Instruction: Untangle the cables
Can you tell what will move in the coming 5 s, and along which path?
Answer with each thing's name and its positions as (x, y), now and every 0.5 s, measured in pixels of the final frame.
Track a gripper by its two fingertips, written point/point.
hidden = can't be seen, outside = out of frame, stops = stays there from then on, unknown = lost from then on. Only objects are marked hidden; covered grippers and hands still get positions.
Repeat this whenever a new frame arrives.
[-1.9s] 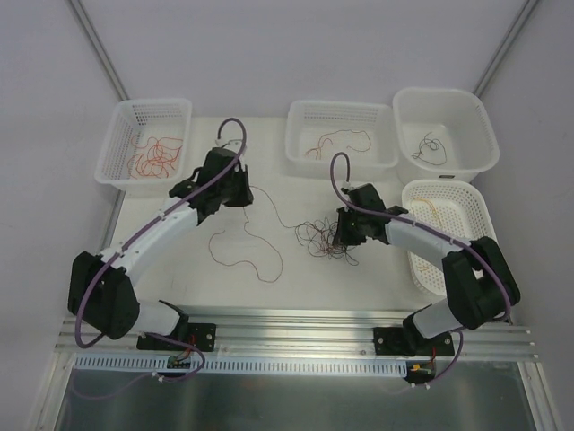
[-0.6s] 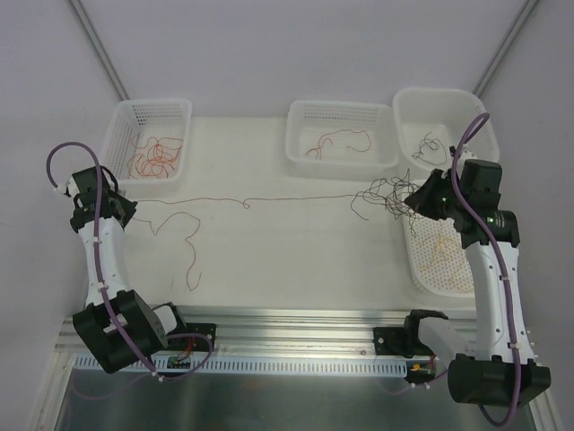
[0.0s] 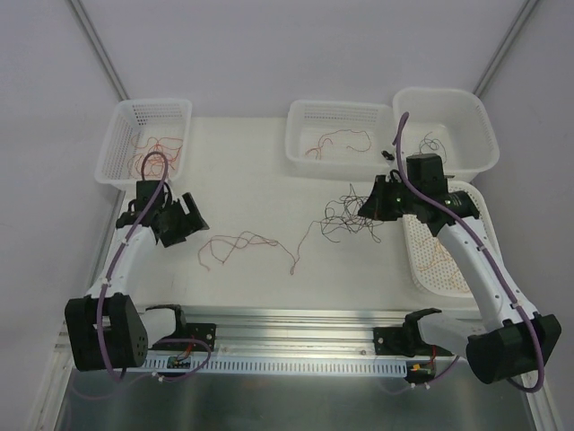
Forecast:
red cable: (258, 244) (298, 250) (296, 248) (295, 246) (299, 244) (299, 244) (286, 252) (274, 263) (273, 263) (247, 244) (244, 239)
black cable: (351, 215) (339, 213) (333, 201) (327, 191) (326, 191) (330, 194) (329, 226) (318, 258) (317, 259) (341, 237) (352, 236)
black cable: (345, 217) (335, 216) (328, 204) (323, 193) (323, 193) (326, 196) (325, 227) (315, 257) (314, 258) (338, 238) (349, 237)
robot's left gripper: (184, 237)/(206, 226) (225, 225)/(249, 231) (272, 222)/(292, 237) (286, 211)/(308, 224) (298, 209)/(315, 218) (308, 213)/(309, 214) (273, 225)/(274, 225) (251, 235)/(253, 235) (249, 234)/(250, 235) (186, 199)/(188, 199) (193, 204)/(194, 204)
robot's right gripper: (360, 212)/(360, 212) (348, 211)/(348, 211) (340, 197)/(340, 197) (336, 191)/(336, 191) (334, 191)/(334, 191) (335, 192)/(335, 192) (345, 218)/(346, 218) (339, 231)/(354, 234) (309, 250)/(327, 249) (344, 242)/(344, 242) (361, 215)/(361, 215)

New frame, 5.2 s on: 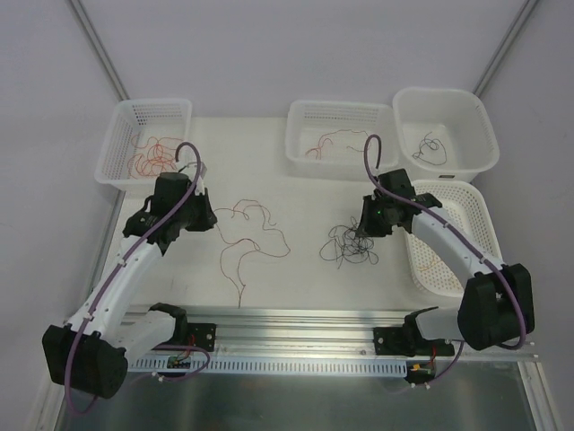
red cable: (251, 242) (266, 248) (265, 250) (262, 251) (260, 247) (260, 247) (267, 241) (300, 140) (328, 113) (332, 132) (337, 138)
robot's left gripper: (215, 218)/(216, 218) (238, 237)/(251, 239) (251, 245)/(274, 263) (257, 234)/(276, 260) (259, 226)/(276, 253) (258, 237)/(271, 254) (269, 226)/(269, 227) (289, 117)/(291, 118) (318, 84)/(319, 85) (327, 91)/(333, 94) (305, 115)/(332, 127)
robot's right gripper: (357, 234)/(359, 234) (349, 230)/(371, 232) (352, 222)/(380, 223) (354, 226)/(383, 226) (355, 228)/(384, 228) (355, 229)/(384, 228) (358, 231)/(388, 230) (369, 231)/(400, 230) (375, 235)/(407, 235) (380, 247)/(411, 245) (378, 248)/(410, 247)

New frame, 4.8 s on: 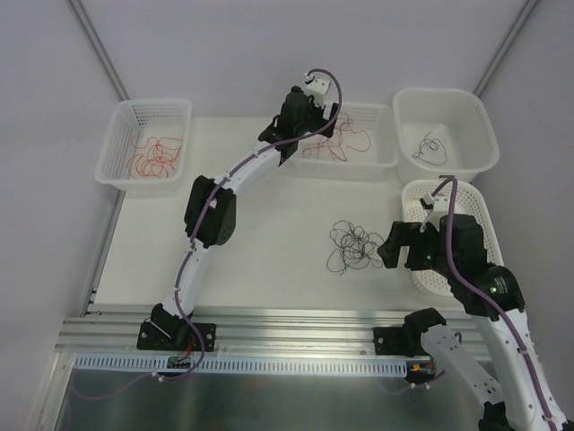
black cable: (354, 247) (354, 247) (354, 247) (352, 246) (328, 235) (314, 231) (316, 229) (314, 217) (346, 198) (356, 221) (329, 240)
black cable: (352, 247) (352, 247) (352, 247) (350, 247) (325, 238) (310, 234) (301, 226) (279, 215) (266, 223) (261, 239) (248, 241)
robot's left gripper: (310, 108)/(336, 120) (294, 114)/(324, 124) (267, 202)/(295, 211) (258, 232)/(286, 238) (267, 220)/(294, 230) (279, 212)/(303, 222) (287, 213)/(288, 214) (191, 196)/(192, 196) (169, 218)/(170, 218) (165, 227)/(166, 226) (162, 222)/(172, 216)
robot's right gripper: (380, 249)/(412, 247) (369, 246)/(399, 246) (356, 243)/(376, 244) (345, 236)/(345, 236) (322, 206)/(322, 206) (312, 213)/(312, 213) (323, 216)/(323, 216) (369, 210)/(369, 210) (409, 159)/(409, 159) (403, 161)/(403, 161) (356, 216)/(374, 218)

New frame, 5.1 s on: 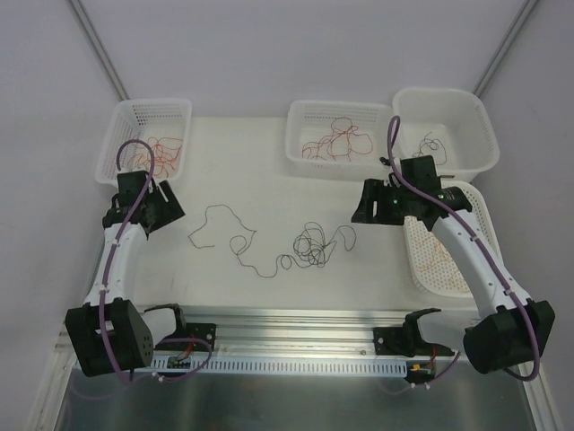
black cable: (319, 243) (319, 243) (319, 243) (319, 243) (319, 243) (321, 238) (336, 223) (359, 204) (377, 192) (362, 208) (387, 181)
black cable: (244, 241) (252, 242) (255, 244) (256, 244) (258, 246) (255, 243) (238, 238) (213, 232) (237, 233) (256, 244) (257, 246)
robot's left gripper: (161, 222)/(182, 212) (220, 221)/(248, 224) (251, 257)/(277, 262) (247, 265)/(271, 260) (256, 269)/(259, 268) (250, 260)/(251, 259) (181, 237)/(182, 236) (161, 236)/(162, 235) (226, 235)/(227, 235) (251, 245)/(255, 245) (236, 244)/(265, 243)
robot's right gripper: (353, 219)/(372, 220) (327, 239)/(346, 237) (320, 241)/(338, 238) (315, 244)/(334, 240) (309, 257)/(330, 247) (324, 252)/(324, 252) (368, 209)/(368, 209) (395, 187)/(395, 187) (392, 180)/(392, 180) (372, 208)/(372, 208) (392, 167)/(392, 167)

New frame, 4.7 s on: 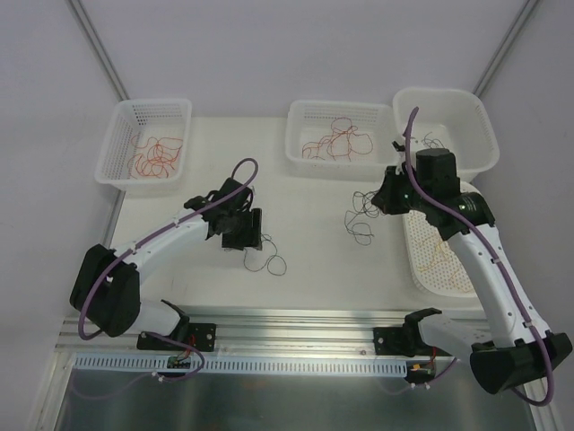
black cable: (364, 214) (407, 153) (425, 139) (430, 146) (432, 151) stops
black cable: (257, 246) (257, 247) (257, 247) (257, 247) (257, 247) (263, 246) (271, 242) (276, 234) (281, 230) (281, 229) (302, 209)
robot's left gripper: (244, 247)/(261, 247) (229, 235)/(260, 235) (203, 232)/(237, 232) (195, 233)/(229, 233) (206, 234)/(238, 232) (238, 238)/(249, 238) (264, 228)/(265, 228) (274, 217)/(275, 217) (280, 216)/(281, 216) (278, 214)/(280, 213) (246, 196)/(275, 199)
robot's right gripper: (374, 200)/(374, 200) (427, 133)/(427, 133) (452, 112)/(452, 112) (421, 113)/(450, 123) (325, 195)/(352, 192) (304, 232)/(330, 228) (296, 230)/(319, 225) (285, 237)/(304, 229) (272, 249)/(288, 239) (281, 245)/(281, 245) (303, 220)/(303, 220)

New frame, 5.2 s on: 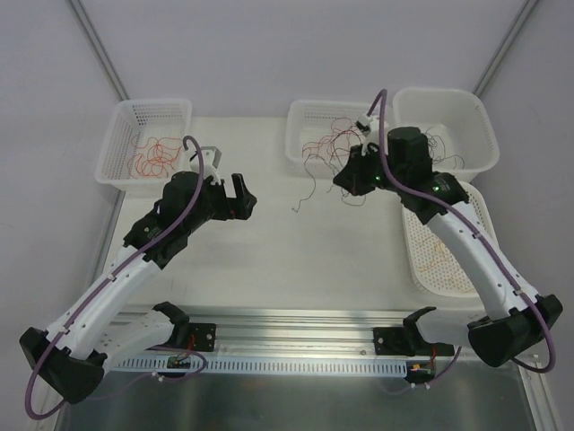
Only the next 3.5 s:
black cable: (332, 175) (416, 109) (450, 110) (437, 145) stops
robot's left gripper: (223, 195)/(255, 198) (193, 222)/(227, 223) (181, 229)/(216, 227) (174, 236)/(208, 233) (168, 239)/(202, 235) (150, 248)/(182, 243) (132, 253)/(164, 247) (126, 256)/(159, 247)
robot's right gripper: (335, 180)/(335, 180) (419, 109)/(419, 109) (459, 101)/(459, 101) (439, 108)/(466, 120) (456, 121)/(492, 133) (467, 203)/(515, 213) (467, 282)/(516, 295) (463, 291)/(510, 303)

